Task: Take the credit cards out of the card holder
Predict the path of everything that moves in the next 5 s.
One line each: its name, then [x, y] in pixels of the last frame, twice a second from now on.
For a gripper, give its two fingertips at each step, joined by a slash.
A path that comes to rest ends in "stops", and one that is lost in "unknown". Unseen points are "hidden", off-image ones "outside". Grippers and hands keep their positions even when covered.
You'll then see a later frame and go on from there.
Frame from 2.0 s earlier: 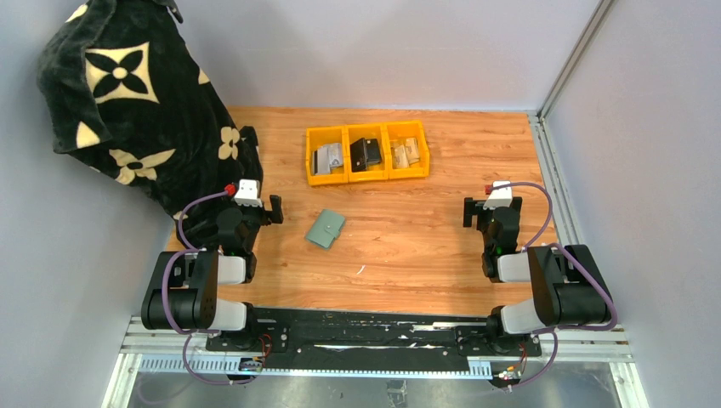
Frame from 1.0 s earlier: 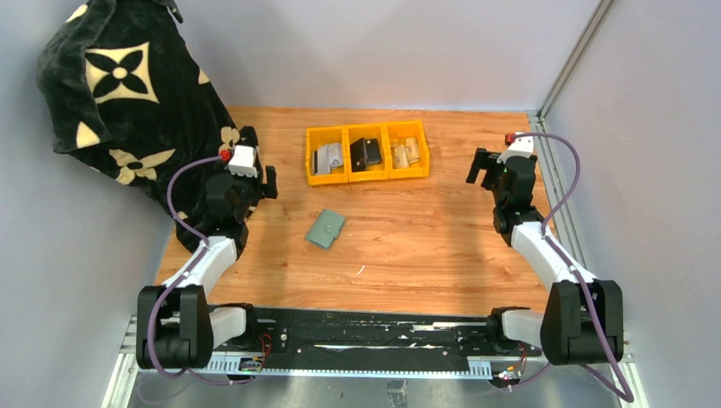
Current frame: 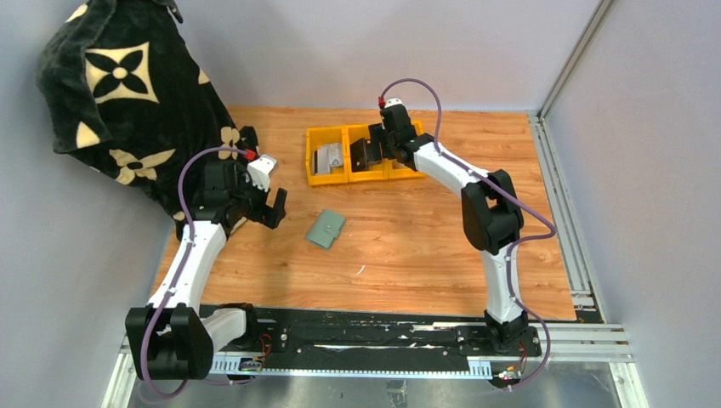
yellow three-compartment bin: [367, 152] [367, 152] [375, 161] [392, 185] [395, 190] [387, 196] stops
green card holder: [326, 229] [326, 229] [326, 229] [326, 229] [324, 233] [319, 247] [318, 249] [318, 249] [318, 249] [318, 249] [307, 243]
robot's left gripper: [259, 197]/[285, 212] [262, 200]/[287, 217] [262, 202]/[286, 221] [264, 207]/[287, 227] [268, 210]/[289, 231] [266, 207]/[288, 227] [252, 197]/[276, 215] [249, 199]/[274, 217] [249, 200]/[274, 217] [249, 199]/[274, 217] [259, 209]/[282, 227]
robot's right gripper: [378, 150]/[399, 146] [383, 149]/[391, 148] [397, 163]/[404, 163] [413, 186]/[419, 187] [410, 191]/[416, 191] [385, 182]/[413, 179] [310, 254]/[331, 240] [309, 249]/[320, 240] [315, 249]/[322, 244] [319, 247]/[320, 246] [300, 221]/[301, 220]

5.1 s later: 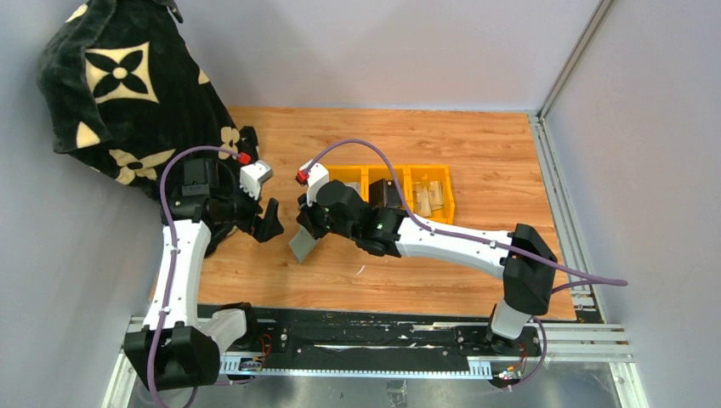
green card holder: [305, 241] [307, 235] [296, 243] [292, 245] [294, 246] [298, 243] [297, 236] [294, 233] [296, 227] [297, 224] [296, 205]
robot's left gripper: [262, 210]/[284, 228] [280, 205]/[294, 232] [285, 190]/[296, 227] [298, 203]/[301, 240] [299, 229]/[299, 230] [298, 226]/[298, 226] [298, 217]/[298, 217] [296, 214]/[297, 215] [296, 217]/[299, 226] [296, 212]/[296, 212] [295, 196]/[295, 196]
robot's right gripper: [298, 217]/[298, 217] [294, 200]/[294, 199] [280, 202]/[280, 201] [278, 210]/[278, 210] [281, 204]/[281, 204] [317, 197]/[317, 178] [331, 229]/[326, 210] [305, 217]/[305, 217] [309, 214]/[309, 214] [317, 231]/[314, 219] [322, 240]/[317, 229]

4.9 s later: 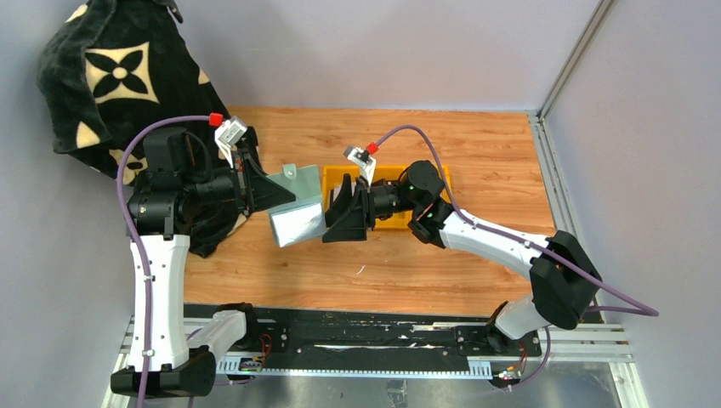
green card holder: [296, 205] [295, 202] [296, 191] [297, 194] [300, 196] [299, 201] [302, 200] [302, 208] [302, 194] [302, 189] [303, 184]
robot's left gripper: [296, 197]/[296, 197] [295, 192]/[295, 192] [295, 183]/[295, 183] [296, 186]/[296, 186] [298, 192]/[298, 192] [296, 193]/[298, 196] [283, 190]/[298, 215] [289, 195]/[290, 196] [291, 179]/[291, 179] stops
robot's right gripper: [322, 239]/[316, 227] [319, 238]/[317, 226] [316, 228]/[316, 220] [313, 215]/[317, 202] [308, 202]/[311, 182] [306, 198]/[306, 198] [311, 190]/[311, 190] [307, 204]/[307, 204] [321, 230]/[318, 222] [327, 226]/[327, 219] [325, 212]/[326, 208]

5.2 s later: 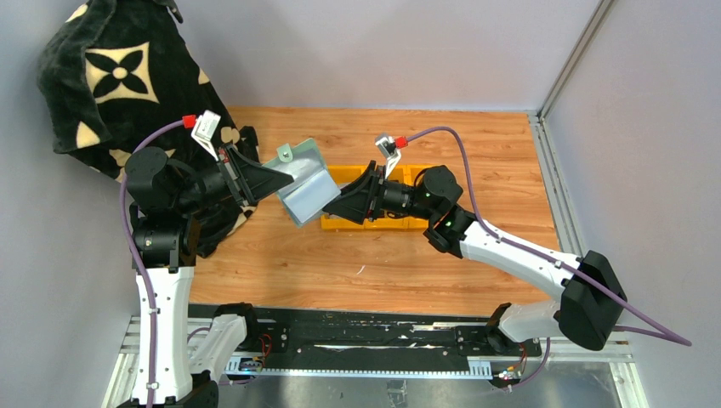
green card holder: [303, 183] [304, 188] [306, 195] [309, 212] [310, 219] [309, 222] [310, 223] [312, 226] [311, 232] [305, 217] [301, 204]
gold credit card: hidden hidden [300, 187] [297, 208] [297, 217] [296, 220] [297, 219] [297, 224] [300, 233] [297, 219] [296, 207]
robot's left gripper: [293, 178]/[293, 178] [294, 182]/[294, 182] [295, 188]/[295, 188] [287, 181]/[299, 193] [295, 215]/[299, 221] [299, 221]/[299, 221] [294, 210]/[300, 219] [299, 217]/[302, 226] [304, 228]/[304, 228] [299, 210]/[299, 210] [299, 198]/[299, 198]
robot's right gripper: [323, 206]/[326, 198] [317, 192]/[320, 181] [311, 183]/[312, 181] [309, 205]/[309, 205] [304, 212]/[304, 212] [310, 231]/[307, 220] [318, 239]/[317, 238] [328, 240]/[328, 238] [330, 243]/[330, 239] [343, 215]/[348, 204] [311, 214]/[313, 210]

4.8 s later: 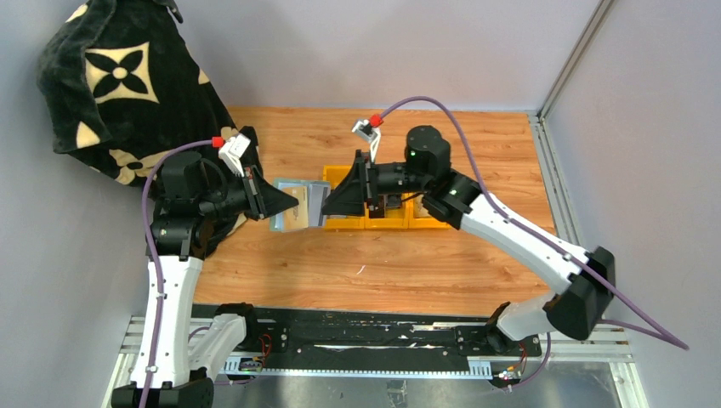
gold credit card: [295, 208] [298, 205] [299, 204] [300, 210] [301, 212] [303, 215] [304, 217] [330, 211] [373, 197] [424, 194] [427, 199]
robot's right gripper: [322, 211]/[324, 203] [308, 214]/[308, 211] [312, 221]/[312, 217] [311, 217]/[311, 214] [308, 215]/[308, 215] [313, 220]/[313, 219] [315, 216]/[315, 216] [331, 215]/[331, 215] [395, 191]/[395, 191] [430, 189]/[430, 189] [420, 196]/[423, 196]

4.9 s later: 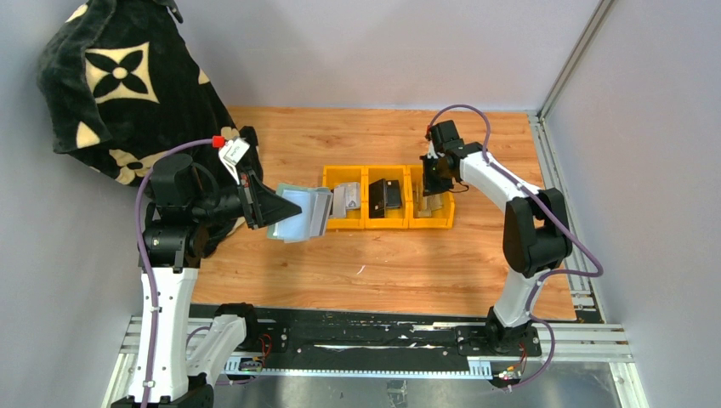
green card holder: [300, 213] [301, 217] [302, 220] [303, 228] [304, 236] [311, 231] [314, 224] [313, 225] [312, 227] [307, 214] [303, 202]
robot's left gripper: [301, 208]/[301, 208] [301, 209]/[301, 209] [303, 216]/[303, 216] [302, 227]/[302, 228] [302, 232]/[302, 233] [301, 217]/[304, 236] [301, 223]/[303, 234] [302, 227]/[302, 227] [304, 236]/[304, 236] [299, 221]/[306, 243] [299, 224]/[305, 240]
robot's right gripper: [425, 194]/[425, 194] [416, 191]/[436, 191] [351, 193]/[361, 177] [325, 215]/[320, 190] [305, 227]/[302, 219] [310, 220]/[310, 220] [315, 203]/[315, 203] [314, 220]/[315, 212] [308, 228]/[307, 222] [305, 218]/[305, 218] [307, 197]/[307, 197]

